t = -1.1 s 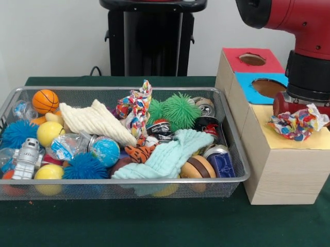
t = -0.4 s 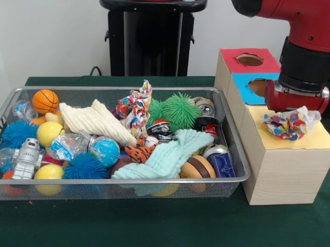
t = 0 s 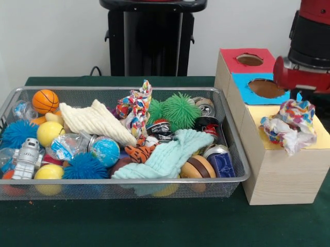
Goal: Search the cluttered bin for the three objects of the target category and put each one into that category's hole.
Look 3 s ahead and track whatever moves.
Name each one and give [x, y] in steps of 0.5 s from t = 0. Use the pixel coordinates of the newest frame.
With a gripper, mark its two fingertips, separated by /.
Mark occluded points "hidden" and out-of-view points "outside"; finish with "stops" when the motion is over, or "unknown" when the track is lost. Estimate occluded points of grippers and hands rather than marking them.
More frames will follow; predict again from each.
crumpled polka-dot paper: [289, 126] [290, 128] [295, 131] [295, 131] [295, 131] [295, 131] [295, 126]
robot gripper: [290, 122]/[301, 125] [289, 95]/[319, 100] [289, 91]/[323, 96] [294, 92]/[320, 96] [300, 94]/[312, 96] [287, 108]/[297, 111] [280, 135]/[291, 137]

